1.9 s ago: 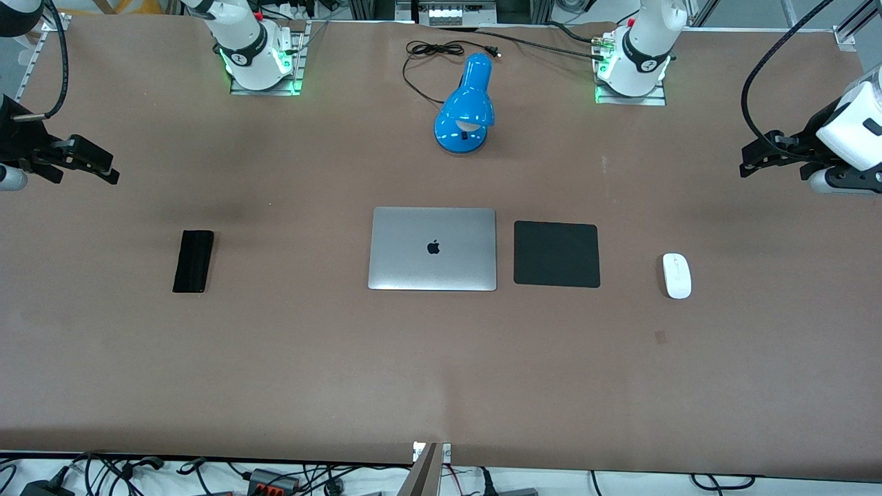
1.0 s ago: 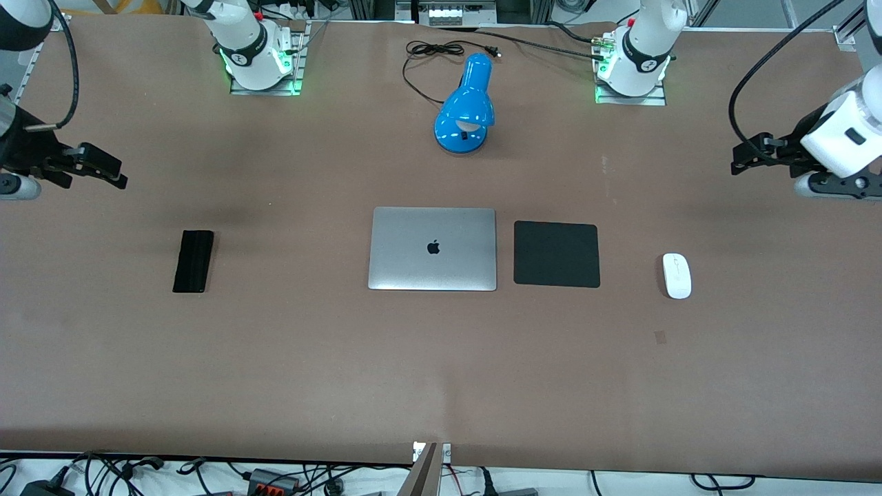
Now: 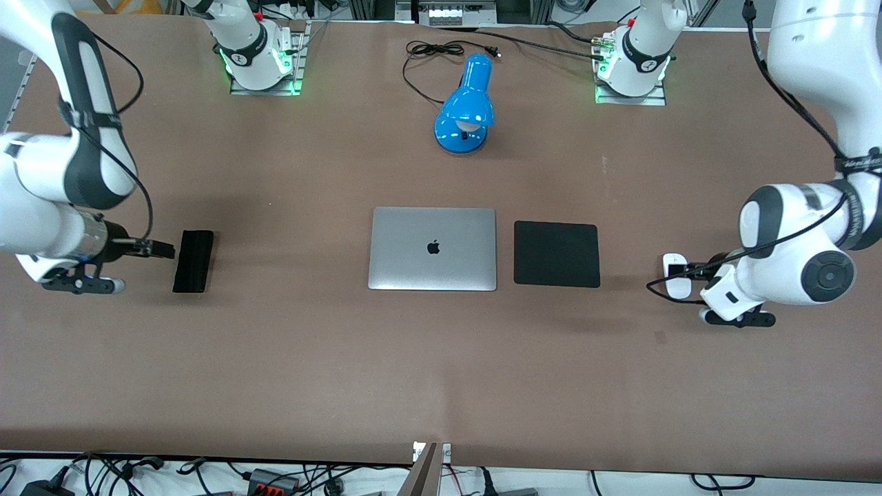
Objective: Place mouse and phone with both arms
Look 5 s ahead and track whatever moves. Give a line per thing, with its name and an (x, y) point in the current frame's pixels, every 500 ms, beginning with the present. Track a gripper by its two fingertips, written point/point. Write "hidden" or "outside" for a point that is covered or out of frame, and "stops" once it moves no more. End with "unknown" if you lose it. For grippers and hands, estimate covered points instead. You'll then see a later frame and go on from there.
black phone: (193, 260) (193, 260) (193, 260) (193, 260) (193, 260) (193, 260) (199, 260) (237, 259) (276, 258) (310, 257) (327, 256)
white computer mouse: (677, 276) (677, 276) (677, 276) (677, 276) (675, 275) (647, 261) (564, 254) stops
robot's left gripper: (672, 271)/(712, 272) (661, 286)/(698, 288) (656, 282)/(692, 284) (662, 277)/(685, 278) (663, 278)/(686, 279) (633, 263)/(658, 265) (555, 255)/(578, 255) (552, 259)/(576, 259) (565, 269)/(602, 266) (653, 276)/(698, 278) (772, 241)/(823, 255)
robot's right gripper: (130, 250)/(170, 254) (160, 256)/(195, 263) (166, 258)/(200, 265) (170, 260)/(204, 267) (172, 259)/(206, 266) (174, 259)/(208, 265) (179, 259)/(206, 264) (182, 260)/(212, 263) (245, 259)/(275, 262) (298, 256)/(328, 261) (312, 256)/(340, 260)

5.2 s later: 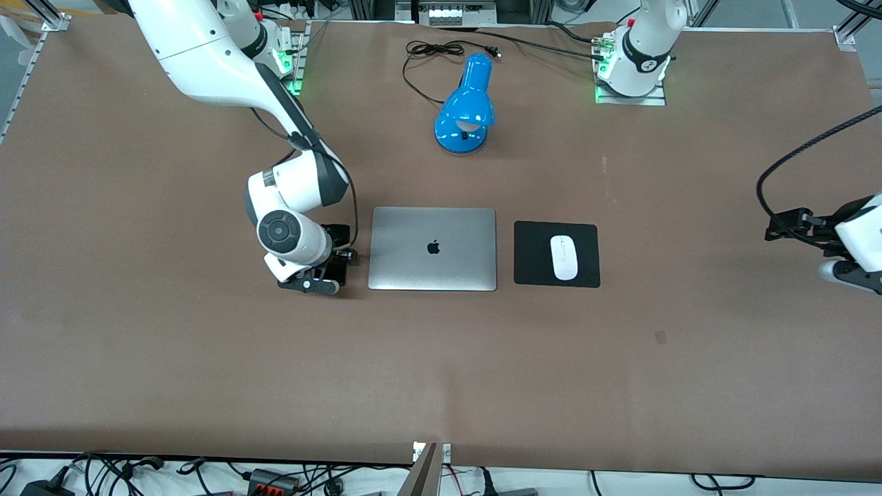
robot's left gripper: (767, 236)/(820, 251) (728, 227)/(784, 229) (727, 197)/(783, 198) (717, 190)/(772, 192) (717, 190)/(773, 192) (718, 190)/(773, 192) (718, 190)/(773, 192) (720, 190)/(776, 192) stops
robot's right gripper: (316, 254)/(345, 258) (320, 252)/(350, 255) (298, 257)/(337, 259) (199, 256)/(248, 259) (70, 250)/(123, 254) (42, 235)/(100, 236) (66, 202)/(119, 202) (68, 183)/(121, 183) (66, 178)/(120, 178) stops

